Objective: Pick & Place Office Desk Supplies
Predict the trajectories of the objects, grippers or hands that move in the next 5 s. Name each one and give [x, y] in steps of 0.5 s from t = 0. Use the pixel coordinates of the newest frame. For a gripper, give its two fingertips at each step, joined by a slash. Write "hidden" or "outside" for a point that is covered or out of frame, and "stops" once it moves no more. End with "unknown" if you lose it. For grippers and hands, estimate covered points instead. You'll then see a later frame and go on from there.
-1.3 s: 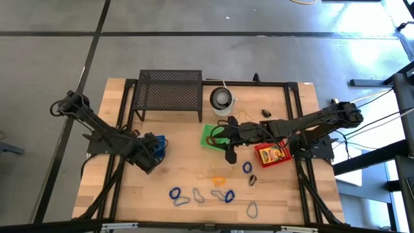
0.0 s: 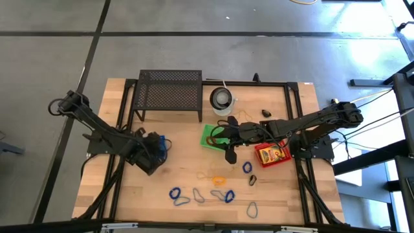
thick blue hair tie: [175, 193] [175, 193] [175, 193] [175, 193] [174, 192] hidden [185, 168] [192, 151] [200, 142] [205, 143] [206, 143]
robot's left gripper: [159, 142]/[162, 146] [181, 165]/[181, 170] [181, 180]/[180, 186] [177, 185]/[176, 192] [174, 183]/[174, 189] [176, 182]/[176, 183] [187, 150]/[187, 151] [191, 137]/[191, 137] [203, 143]/[203, 144] [206, 141]/[207, 141] [206, 141]/[207, 142]
robot's right gripper: [212, 145]/[213, 138] [212, 145]/[213, 138] [212, 145]/[213, 138] [212, 145]/[213, 138] [212, 145]/[213, 138] [212, 145]/[213, 138] [207, 146]/[207, 138] [205, 150]/[205, 142] [204, 150]/[204, 142] [204, 150]/[204, 142] [204, 146]/[204, 145]

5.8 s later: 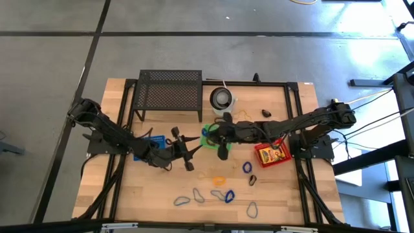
thick blue hair tie: [205, 132] [214, 130] hidden hidden hidden hidden hidden hidden hidden hidden hidden
robot's left gripper: [199, 138]/[202, 145] [199, 141]/[202, 147] [199, 142]/[201, 148] [198, 147]/[200, 153] [188, 172]/[187, 178] [184, 191]/[183, 197] [188, 194]/[186, 200] [188, 193]/[186, 198] [184, 189]/[182, 195] [182, 192]/[181, 198] [182, 193]/[181, 200]
robot's right gripper: [205, 136]/[206, 135] [216, 130]/[216, 129] [216, 145]/[216, 144] [215, 142]/[216, 139] [209, 144]/[211, 138] stops

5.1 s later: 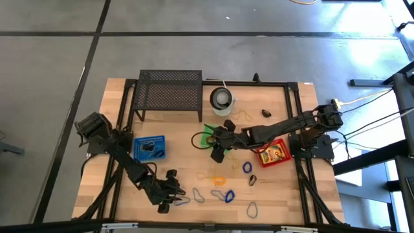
thin grey-blue elastic band: [182, 201] [182, 201] [182, 200] [192, 177] [191, 169] [187, 163] [186, 157] [189, 160] [194, 171] hidden hidden
robot's left gripper: [182, 193]/[181, 199] [184, 194]/[183, 200] [184, 196]/[184, 196] [193, 174]/[193, 174] [199, 174]/[199, 174] [193, 161]/[193, 161] [184, 154]/[184, 154] [191, 155]/[191, 155] [195, 170]/[195, 170] [169, 147]/[169, 147] [150, 142]/[150, 142]

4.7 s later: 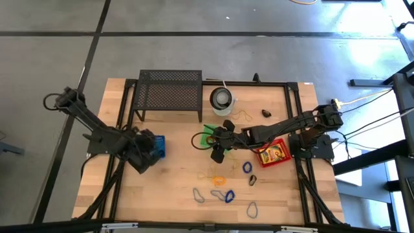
orange hair tie: [219, 181] [219, 181] [219, 181] [219, 181] [219, 181] [219, 181] [219, 181] hidden [212, 175] [201, 163] [201, 144]
robot's left gripper: [155, 143]/[155, 143] [149, 144]/[149, 144] [146, 146]/[150, 150] [167, 149]/[170, 155] [180, 165]/[181, 171] [183, 166]/[184, 172] [183, 167]/[184, 173] [183, 167]/[184, 173] [183, 167]/[184, 172] [184, 166]/[185, 170] [186, 161]/[187, 166]
robot's right gripper: [208, 143]/[210, 137] [208, 143]/[210, 137] [207, 147]/[210, 141] [212, 176]/[212, 169] [219, 191]/[217, 183] [220, 189]/[218, 182] [219, 182]/[218, 175] [220, 179]/[220, 177] [216, 179]/[216, 178] [201, 172]/[201, 171] [202, 150]/[202, 150]

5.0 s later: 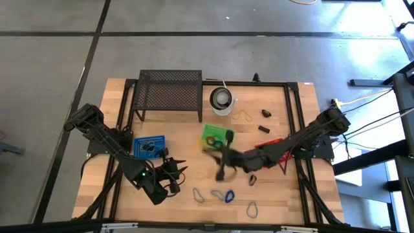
orange hair tie: [201, 144] hidden hidden [210, 138] stops
robot's left gripper: [186, 161]/[187, 166] [187, 160]/[188, 164] [187, 160]/[188, 165] [187, 161]/[188, 166] [191, 167]/[192, 172] [194, 168]/[195, 175] stops
robot's right gripper: [202, 150]/[202, 150] [212, 136]/[213, 136] [212, 135]/[212, 135] [209, 139]/[213, 133] [210, 151]/[213, 143] [221, 165]/[224, 158] [230, 163]/[234, 157] [232, 163]/[236, 157] [233, 163]/[235, 160] [233, 163]/[233, 163] [227, 166]/[227, 165]

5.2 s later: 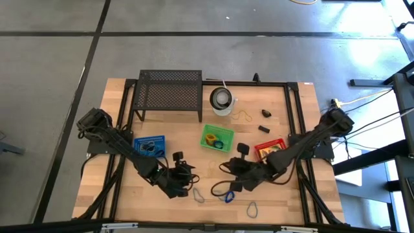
robot's left gripper: [195, 168]/[196, 175] [207, 170]/[208, 180] [212, 162]/[214, 173] [215, 157]/[218, 167] [217, 159]/[218, 166] [218, 165]/[219, 165] [214, 168]/[214, 168] [180, 153]/[180, 154] [153, 143]/[153, 143] [143, 149]/[143, 149] [145, 152]/[148, 155]
robot's right gripper: [223, 164]/[223, 163] [219, 161]/[220, 161] [214, 163]/[215, 163] [213, 163]/[213, 163] [213, 163]/[213, 163] [213, 164]/[213, 163] [214, 169]/[216, 161] [218, 176]/[220, 164] stops

